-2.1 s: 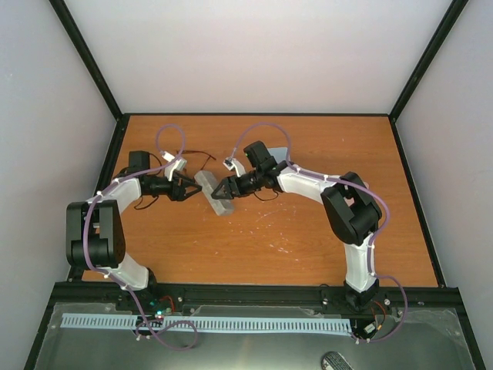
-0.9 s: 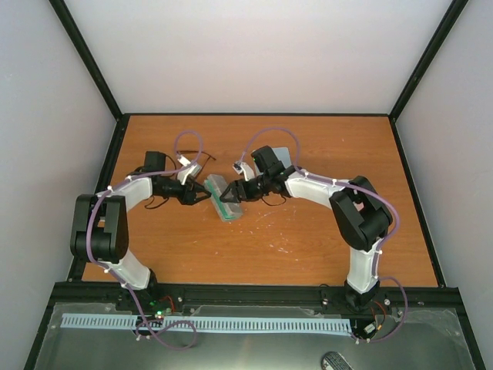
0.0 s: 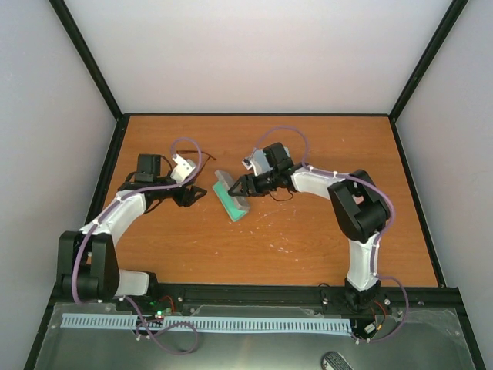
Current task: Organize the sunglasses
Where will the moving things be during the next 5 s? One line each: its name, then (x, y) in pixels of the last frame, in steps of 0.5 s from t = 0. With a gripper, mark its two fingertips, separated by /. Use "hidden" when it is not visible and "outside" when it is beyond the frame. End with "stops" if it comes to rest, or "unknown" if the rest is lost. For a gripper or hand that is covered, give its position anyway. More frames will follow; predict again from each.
grey glasses case with green lining: (231, 196) (231, 196) (240, 192) (237, 193) (232, 195) (224, 202) (214, 207) (225, 195) (249, 188) (256, 187) (261, 187)
robot's left gripper: (195, 181)/(205, 192) (192, 182)/(203, 192) (193, 184)/(203, 193) (195, 185)/(204, 193) (194, 183)/(204, 191) (195, 182)/(204, 190) (195, 182)/(204, 191) (193, 179)/(203, 189) (190, 175)/(201, 185) stops
robot's right gripper: (229, 193)/(239, 193) (230, 196)/(240, 197) (232, 195)/(247, 197) (246, 181)/(253, 179) (231, 208)/(232, 208) (227, 217)/(229, 215) (222, 223)/(223, 221) (237, 208)/(238, 208) (262, 201)/(267, 197) (255, 194)/(268, 187) (272, 198)/(290, 195)

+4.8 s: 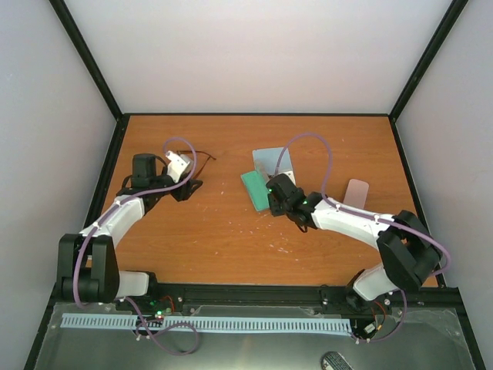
grey glasses case with green lining: (261, 187) (261, 187) (262, 185) (259, 180) (248, 177) (242, 188) (234, 183) stops
robot's left gripper: (190, 173)/(201, 183) (189, 173)/(200, 183) (188, 173)/(199, 183) (188, 173)/(199, 183) (183, 170)/(194, 179) (182, 165)/(193, 173) stops
robot's right gripper: (273, 198)/(291, 194) (272, 199)/(288, 197) (275, 194)/(280, 194) (277, 185)/(281, 184) (268, 175)/(270, 172) (260, 179)/(260, 175) (251, 176)/(252, 170) (252, 178)/(255, 167) (281, 143)/(287, 139) (273, 159)/(273, 159) (272, 171)/(273, 171)

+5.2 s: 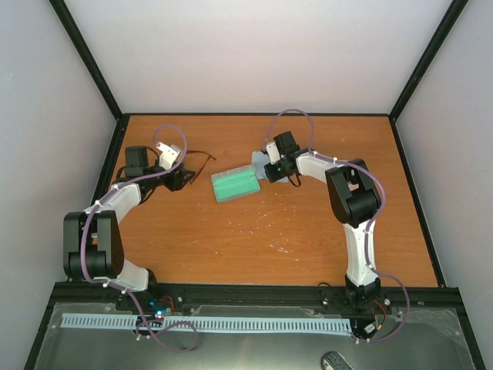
light blue cleaning cloth: (271, 166) (276, 187) (281, 208) (283, 221) stops
robot's left gripper: (183, 165)/(194, 173) (184, 163)/(194, 172) (210, 172)/(219, 183) (238, 186)/(244, 199) (244, 190)/(250, 202) (245, 191)/(251, 202) (245, 191)/(251, 202) (246, 191)/(253, 202) (253, 199)/(260, 210) (260, 202)/(266, 212) (260, 202)/(265, 212)
robot's right gripper: (268, 176)/(268, 175) (273, 196)/(274, 196) (280, 225)/(281, 224) (288, 199)/(299, 196) (299, 196)/(311, 194) (297, 205)/(305, 204) (295, 204)/(302, 204) (298, 204)/(298, 204) (300, 206)/(301, 206) (297, 207)/(306, 206) (294, 204)/(301, 204)

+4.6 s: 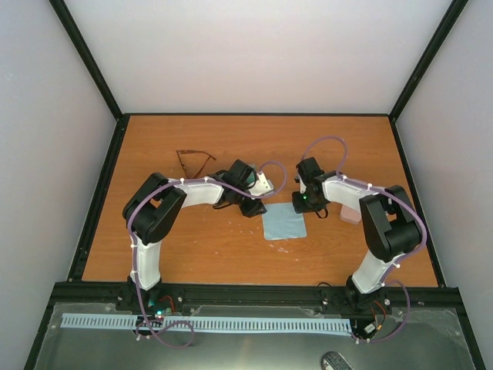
robot's left gripper: (260, 202)/(266, 212) (260, 202)/(265, 212) (260, 202)/(265, 212) (264, 205)/(267, 211) (267, 209)/(267, 209) (265, 207)/(265, 207) (268, 201)/(268, 201) (262, 213)/(262, 213) (264, 217)/(264, 218) (264, 217)/(265, 219) (264, 220)/(265, 223)
robot's right gripper: (296, 209)/(305, 208) (294, 203)/(298, 203) (293, 204)/(294, 204) (295, 206)/(296, 206) (297, 207)/(297, 207) (295, 200)/(296, 200) (295, 198)/(295, 198) (296, 206)/(296, 206) (297, 211)/(298, 211) (296, 214)/(297, 214) (294, 218)/(296, 218)

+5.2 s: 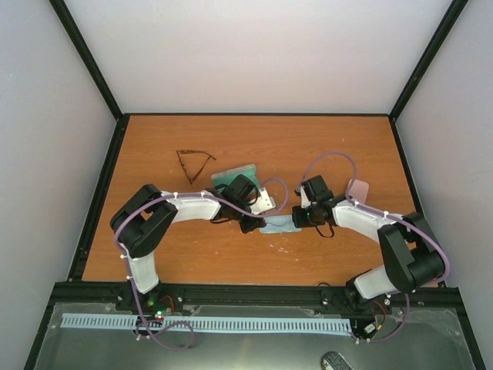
light blue cleaning cloth: (280, 224) (280, 225) (280, 225) (280, 225) (280, 225) (280, 226) (281, 226) (278, 224) (266, 214) (253, 204) (241, 195)
robot's left gripper: (264, 223)/(265, 226) (265, 218)/(268, 226) (261, 213)/(265, 221) (260, 213)/(264, 220) (259, 214)/(264, 222) (261, 215)/(264, 222) (264, 218)/(264, 218) (262, 215)/(263, 215) (248, 210)/(248, 210) (234, 199)/(234, 199) (222, 192)/(223, 192)
robot's right gripper: (293, 219)/(297, 219) (293, 214)/(304, 214) (292, 217)/(305, 216) (292, 216)/(299, 215) (293, 217)/(294, 217) (295, 218)/(296, 217) (295, 218)/(296, 218) (293, 216)/(293, 216) (277, 202)/(278, 202) (262, 190)/(263, 190) (256, 182)/(256, 182)

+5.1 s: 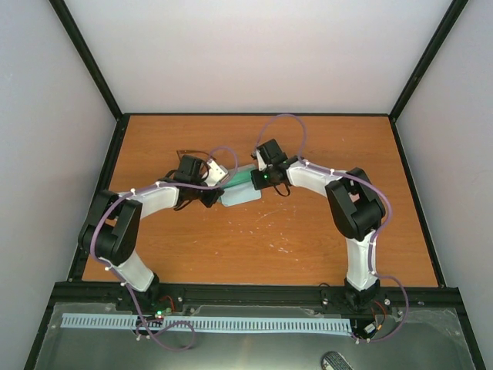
robot's left gripper: (222, 192)/(222, 192) (220, 188)/(220, 188) (219, 189)/(219, 189) (218, 187)/(218, 187) (218, 186)/(218, 186) (214, 186)/(219, 191) (209, 184)/(219, 193) (174, 171)/(186, 183) (158, 155)/(161, 172) (169, 150)/(168, 167) (179, 153)/(177, 168)
robot's right gripper: (255, 181)/(256, 181) (253, 177)/(253, 177) (251, 177)/(251, 177) (250, 177)/(251, 177) (249, 176)/(250, 176) (246, 181)/(251, 180) (247, 179)/(257, 176) (255, 175)/(270, 172) (254, 175)/(269, 171) (251, 177)/(266, 173) (251, 178)/(265, 173)

